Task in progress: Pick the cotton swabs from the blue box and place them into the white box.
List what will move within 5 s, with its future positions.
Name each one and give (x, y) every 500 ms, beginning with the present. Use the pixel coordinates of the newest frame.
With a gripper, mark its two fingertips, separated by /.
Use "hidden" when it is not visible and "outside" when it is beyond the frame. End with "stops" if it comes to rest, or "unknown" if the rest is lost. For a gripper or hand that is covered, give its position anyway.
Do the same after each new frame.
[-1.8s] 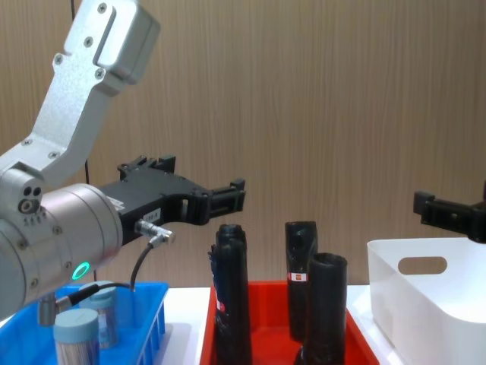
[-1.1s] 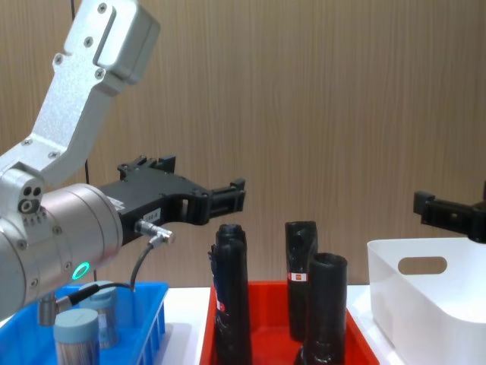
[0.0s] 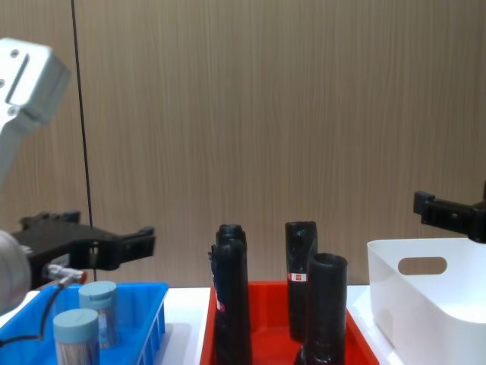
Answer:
cotton swab jar with blue lid: (77, 346) (77, 346) (77, 346) (77, 346) (77, 346) (77, 346) (78, 342) (78, 337) (86, 287) (111, 238) (149, 209)
left gripper: (148, 235)/(74, 218) (102, 260)/(25, 252) (93, 294)/(18, 290) (94, 306)/(22, 302) (95, 318)/(27, 315) (103, 324)/(40, 321) (105, 323)/(52, 319) (103, 319)/(64, 316) (111, 271)/(70, 264) (137, 222)/(94, 214) (173, 193)/(129, 184)

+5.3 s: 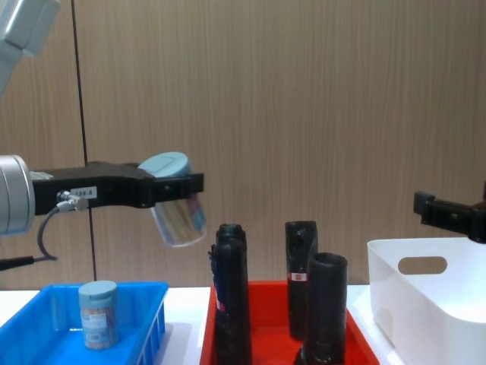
cotton swab jar with blue lid: (174, 199) (217, 204) (252, 217) (265, 229) (267, 232) stops
left gripper: (196, 182)/(153, 173) (238, 186)/(197, 174) (271, 200)/(237, 184) (283, 213)/(252, 195) (284, 216)/(253, 197) stops
right gripper: (421, 202)/(484, 190) (421, 202)/(484, 190) (421, 202)/(484, 190) (421, 203)/(484, 190) (415, 206)/(481, 191) (394, 217)/(454, 195) (370, 237)/(417, 209) (342, 259)/(376, 226) (308, 269)/(338, 236) (288, 265)/(310, 236) (275, 271)/(292, 242)

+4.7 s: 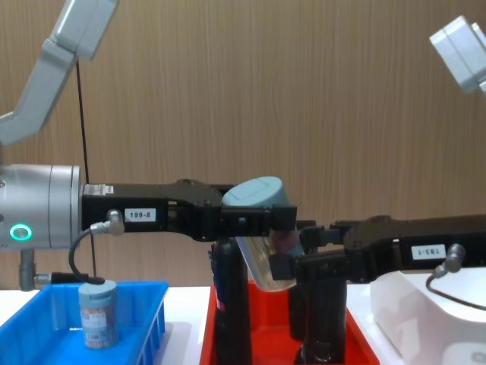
cotton swab jar with blue lid: (267, 233) (267, 233) (267, 233) (267, 233) (266, 231) (268, 226) (280, 220) (335, 201) (402, 190) (449, 204) (466, 286)
right gripper: (281, 267)/(300, 239) (270, 273)/(287, 244) (267, 272)/(282, 243) (263, 272)/(277, 245) (263, 271)/(275, 246) (266, 266)/(278, 242) (279, 261)/(292, 238) (332, 242)/(351, 223) (398, 225)/(422, 209) (444, 236)/(465, 223) (470, 255)/(484, 240)

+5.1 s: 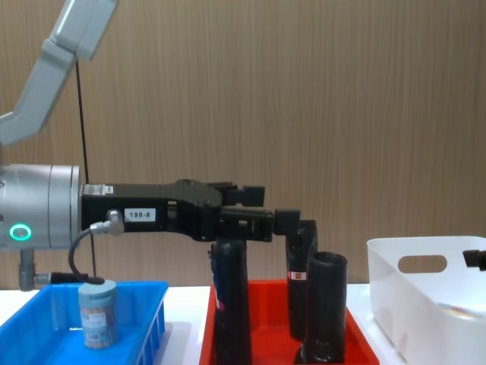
cotton swab jar with blue lid: (462, 321) (470, 309) stops
left gripper: (288, 222)/(254, 196) (288, 222)/(254, 196) (290, 224)/(252, 198) (288, 225)/(242, 197) (283, 221)/(229, 193) (273, 212)/(212, 185) (257, 200)/(191, 175) (244, 190)/(174, 166) (240, 187)/(169, 163) stops
right gripper: (470, 258)/(484, 242) (465, 257)/(484, 240) (454, 258)/(484, 239) (433, 250)/(479, 228) (420, 234)/(479, 214) (420, 212)/(483, 198) (421, 203)/(484, 190) (421, 202)/(484, 190) (412, 211)/(476, 199) (397, 225)/(459, 213) (380, 243)/(438, 231)

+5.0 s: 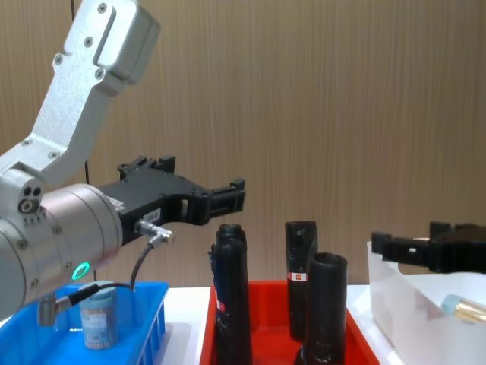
black garbage bag roll: (325, 319) (325, 319) (325, 319) (325, 319) (325, 319) (324, 314) (322, 300) (336, 253) (380, 194) (425, 182) (453, 207)
right gripper: (380, 243)/(438, 231) (349, 269)/(403, 254) (325, 283)/(378, 264) (312, 285)/(361, 268) (309, 287)/(346, 271) (307, 277)/(338, 263) (305, 251)/(338, 240) (322, 200)/(356, 191) (370, 142)/(402, 134) (415, 133)/(447, 126) (440, 159)/(471, 154)

